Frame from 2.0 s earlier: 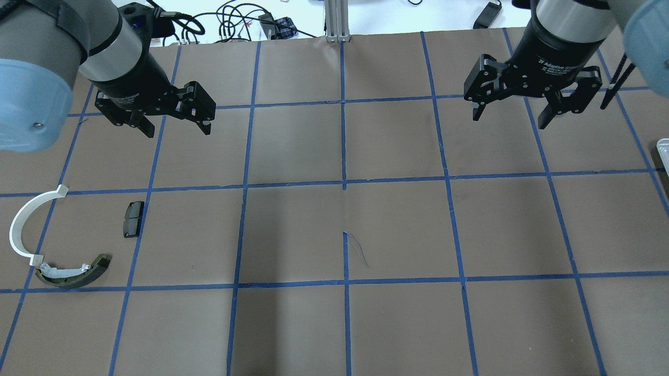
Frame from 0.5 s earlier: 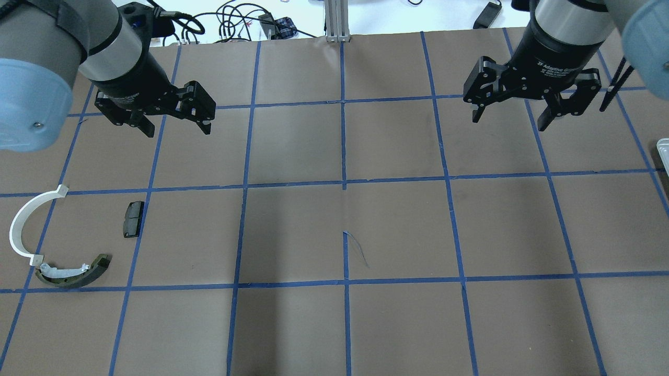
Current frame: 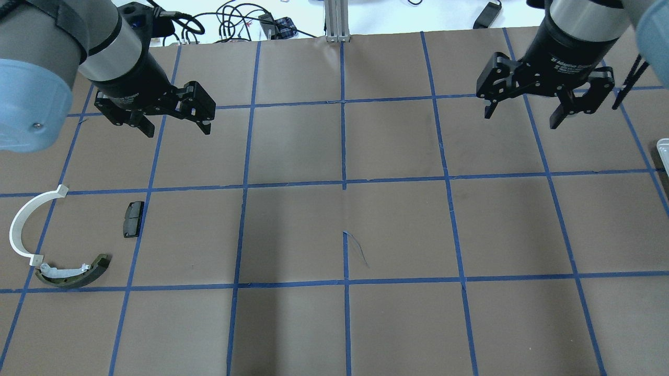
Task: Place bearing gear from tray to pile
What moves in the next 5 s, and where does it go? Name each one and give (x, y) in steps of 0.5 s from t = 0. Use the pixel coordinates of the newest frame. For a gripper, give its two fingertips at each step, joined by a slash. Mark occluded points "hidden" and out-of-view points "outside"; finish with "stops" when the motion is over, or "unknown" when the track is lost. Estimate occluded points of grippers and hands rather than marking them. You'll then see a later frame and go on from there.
robot's right gripper: (492, 114)/(552, 124) (566, 104)/(628, 120) (655, 120)/outside outside outside outside outside outside outside outside outside

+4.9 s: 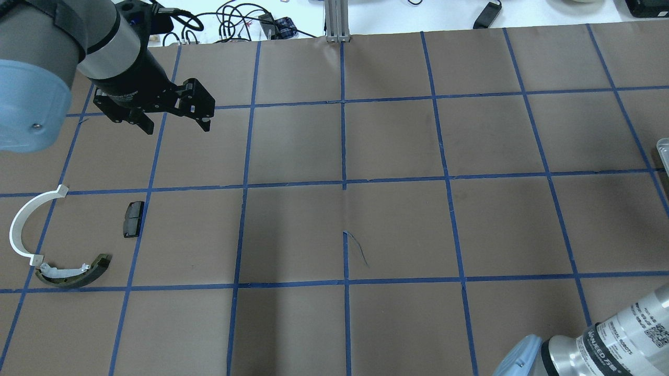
small black bearing gear: hidden hidden hidden hidden (378, 150) (352, 176) (323, 205) (314, 215) stops
robot's left gripper: (154, 130)/(206, 127) (154, 130)/(206, 127) (154, 130)/(206, 126) (154, 130)/(206, 127) (153, 128)/(205, 125) (152, 129)/(204, 126) (153, 129)/(205, 126) (152, 127)/(205, 124) (153, 128)/(205, 125) (154, 129)/(206, 126) (170, 142)/(220, 138)
robot's right gripper: outside outside (650, 123)/(660, 124) (501, 112)/(511, 116) (388, 140)/(397, 143) (336, 180)/(345, 184) (314, 208)/(323, 211) (320, 188)/(347, 197) (390, 133)/(429, 141) (509, 118)/(552, 122) (634, 141)/outside

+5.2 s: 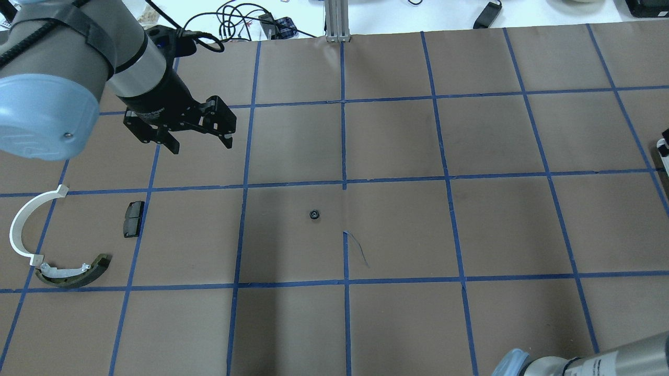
small black bearing gear: (314, 215) (314, 215) (314, 215) (314, 215) (314, 215) (314, 215) (310, 213) (293, 204) (234, 199) (130, 197) (99, 206)
small black bearing gear: hidden hidden hidden hidden hidden hidden hidden hidden hidden (588, 140) (454, 139)
robot's left gripper: (182, 152)/(230, 146) (235, 189)/(280, 177) (260, 211)/(300, 202) (282, 215)/(318, 206) (294, 216)/(329, 208) (298, 217)/(327, 210) (308, 215)/(317, 213) (286, 203)/(296, 201) (208, 196)/(218, 194) (122, 199)/(132, 198) (93, 208)/(103, 207)
robot's right gripper: outside outside outside outside outside outside outside outside outside (589, 134)/(601, 136) (444, 138)/(455, 142)

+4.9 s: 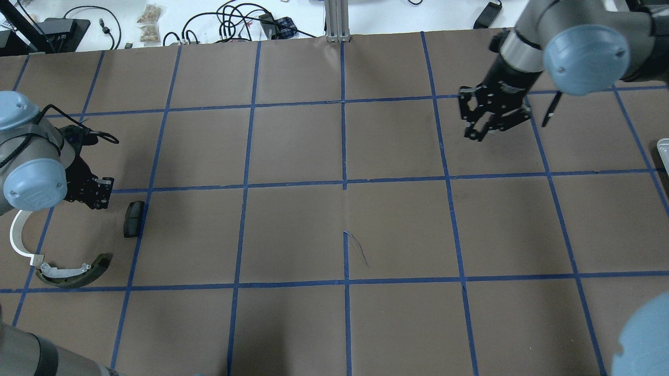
small black bearing gear: (474, 135) (359, 161) (319, 192) (311, 212) (311, 212) (311, 212) (311, 212) (311, 212) (311, 212) (311, 212) (303, 206)
robot's left gripper: (93, 207)/(104, 206) (84, 209)/(108, 207) (80, 194)/(119, 193) (92, 149)/(133, 147) (137, 118)/(182, 116) (222, 142)/(268, 139) (273, 191)/(313, 187) (297, 212)/(334, 206) (297, 215)/(333, 210) (297, 214)/(327, 210) (301, 207)/(312, 205)
robot's right gripper: (466, 135)/(477, 138) (350, 161)/(359, 166) (313, 193)/(322, 197) (310, 200)/(330, 210) (339, 149)/(376, 165) (422, 124)/(469, 134) (462, 126)/(514, 135) (465, 129)/(517, 139) (466, 130)/(519, 139) (468, 129)/(522, 138) (471, 134)/(528, 144)

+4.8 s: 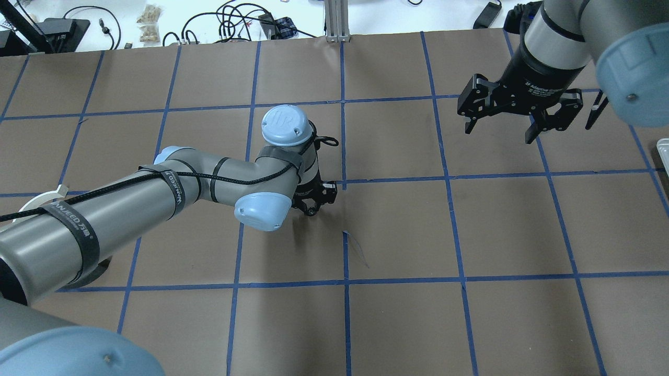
small black bearing gear: (310, 211) (292, 200) (227, 195) (158, 190) (99, 188) (91, 195) (84, 203) (90, 212) (94, 215) stops
robot's left gripper: (303, 210)/(318, 208) (287, 199)/(298, 197) (212, 174)/(225, 171) (133, 182)/(146, 181) (87, 189)/(100, 189) (71, 197)/(84, 196) (73, 207)/(85, 206) (78, 207)/(90, 205) (62, 204)/(96, 200) (52, 171)/(93, 168) (96, 127)/(145, 122)
robot's right gripper: (470, 129)/(525, 139) (474, 144)/(532, 154) (490, 150)/(551, 154) (491, 149)/(552, 153) (483, 149)/(542, 153) stops

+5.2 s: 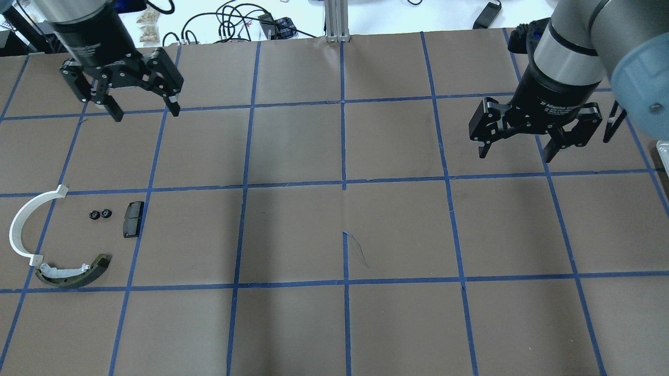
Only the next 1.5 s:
robot's left gripper: (121, 119)/(174, 114) (158, 110)/(214, 107) (161, 127)/(216, 124) (151, 126)/(206, 123)

